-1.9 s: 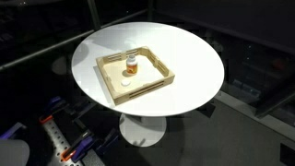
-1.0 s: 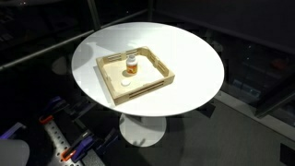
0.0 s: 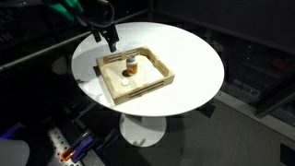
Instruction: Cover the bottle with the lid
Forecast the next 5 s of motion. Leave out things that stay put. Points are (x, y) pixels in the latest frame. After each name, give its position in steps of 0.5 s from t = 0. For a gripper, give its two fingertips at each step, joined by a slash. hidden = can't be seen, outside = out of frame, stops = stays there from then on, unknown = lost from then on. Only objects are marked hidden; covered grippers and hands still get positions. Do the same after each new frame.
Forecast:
white bottle lid: (125, 83) (125, 83) (125, 83) (125, 83) (125, 83) (125, 83) (126, 82) (125, 75) (127, 66) (128, 58) (130, 51)
gripper: (113, 51)/(99, 42) (120, 63)/(108, 52) (121, 65)/(109, 54) (126, 75)/(114, 65) (131, 80)/(119, 71) (133, 86)/(121, 77) (131, 84)/(124, 79) (130, 79)/(125, 75) (126, 67)/(121, 63) (131, 56)/(125, 52) (136, 54)/(129, 51)

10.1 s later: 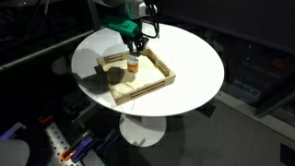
gripper: (138, 57)/(132, 54) (138, 57)/(132, 54) (138, 57)/(132, 54) (137, 57)/(131, 54) (137, 57)/(131, 53) (135, 57)/(129, 54) (136, 58)/(129, 55) (136, 58)/(129, 55) (141, 55)/(125, 49) (137, 51)/(123, 44) (120, 40)/(106, 32)

